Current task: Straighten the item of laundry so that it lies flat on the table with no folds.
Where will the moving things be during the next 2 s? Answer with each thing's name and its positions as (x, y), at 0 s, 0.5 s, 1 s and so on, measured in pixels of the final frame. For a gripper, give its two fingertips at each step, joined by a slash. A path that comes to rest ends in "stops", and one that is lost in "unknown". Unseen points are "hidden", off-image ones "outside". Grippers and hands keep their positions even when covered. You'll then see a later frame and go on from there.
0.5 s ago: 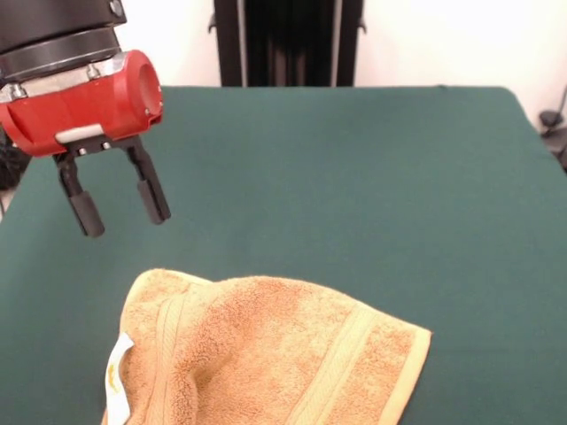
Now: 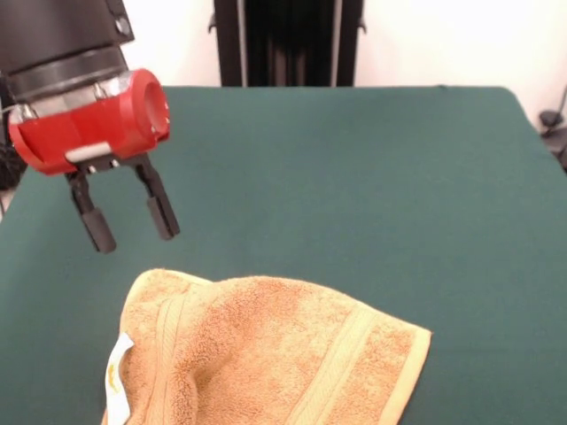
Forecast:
gripper: (176, 247)/(131, 257) (206, 285)/(165, 293) (241, 306)/(205, 313) (240, 339)/(205, 345) (219, 342)/(184, 348)

